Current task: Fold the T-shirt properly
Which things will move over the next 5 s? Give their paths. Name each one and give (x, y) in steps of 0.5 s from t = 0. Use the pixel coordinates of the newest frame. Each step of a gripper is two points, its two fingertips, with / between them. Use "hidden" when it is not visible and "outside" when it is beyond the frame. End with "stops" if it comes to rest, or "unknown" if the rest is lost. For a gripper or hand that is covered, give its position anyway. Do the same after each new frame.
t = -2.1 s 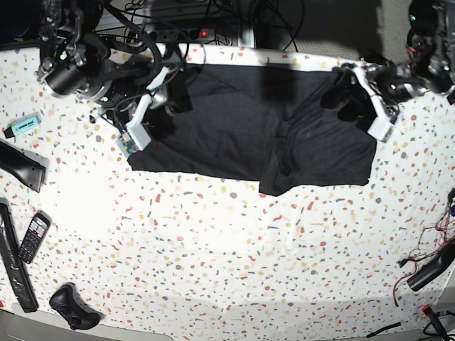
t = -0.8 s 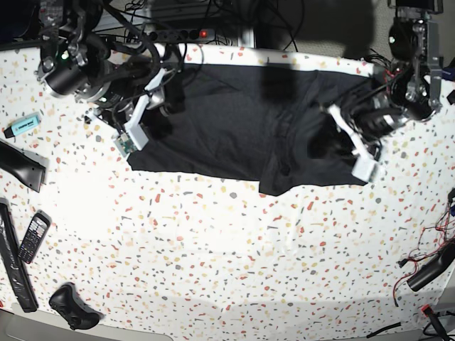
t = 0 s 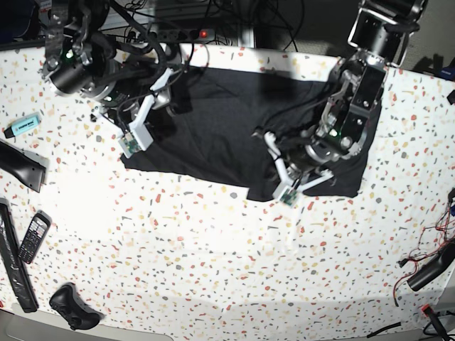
black T-shirt with colorful print: (245, 129) (245, 129) (245, 129) (246, 129) (242, 130) (237, 134) (265, 136) (277, 138) stops
robot's left gripper: (265, 183)/(265, 183) (272, 203)/(258, 191) (326, 179)/(311, 171) (359, 168)/(345, 163) (360, 168)/(345, 162) (362, 151)/(348, 145) (362, 139)/(348, 132) (363, 140)/(349, 134) (363, 140)/(349, 134) (360, 161)/(345, 152) (293, 142)/(278, 127)
robot's right gripper: (178, 122)/(161, 134) (126, 132)/(109, 138) (113, 130)/(99, 133) (143, 124)/(130, 127) (160, 128)/(159, 129) (132, 161)/(130, 162) (254, 189)/(252, 190) (313, 176)/(311, 177) (350, 183)/(336, 194) (294, 223)/(278, 232) (189, 203)/(174, 207)

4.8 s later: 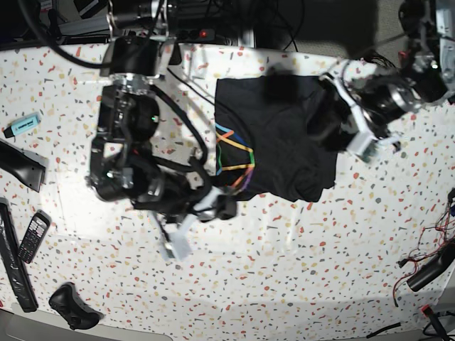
black T-shirt with colorful print: (277, 138) (277, 138) (277, 138) (284, 135) (315, 121) (321, 119) (316, 121) (287, 130) (268, 133) stops
robot's left gripper: (324, 158)/(309, 145) (279, 141)/(264, 127) (268, 141)/(253, 127) (307, 152)/(306, 151) (380, 129)/(379, 129) (435, 133)/(424, 133) (388, 98)/(388, 98) (342, 155)/(342, 155) (319, 184)/(319, 184) (340, 133)/(340, 133) (317, 162)/(317, 162)
robot's right gripper: (234, 226)/(218, 231) (159, 186)/(144, 189) (149, 186)/(134, 188) (147, 186)/(132, 188) (146, 186)/(131, 188) (152, 190)/(138, 192) (183, 186)/(177, 188) (182, 184)/(179, 185) (177, 189)/(176, 189) (197, 170)/(196, 171) (211, 133)/(210, 134)

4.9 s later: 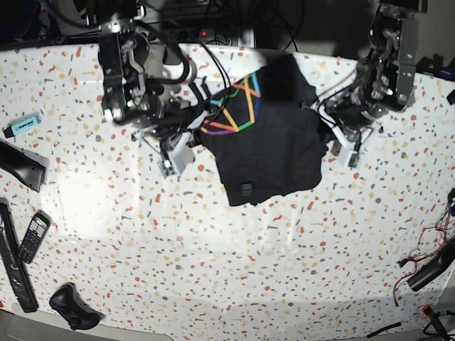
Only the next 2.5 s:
robot's left gripper: (315, 150)/(315, 150) (335, 173)/(335, 173) (377, 112)/(377, 112) (380, 16)/(380, 16) outside (327, 7)/(327, 7)
robot's right gripper: (209, 142)/(209, 142) (193, 137)/(193, 137) (132, 79)/(132, 80) (114, 9)/(114, 9) (100, 8)/(100, 8) (123, 19)/(123, 19)

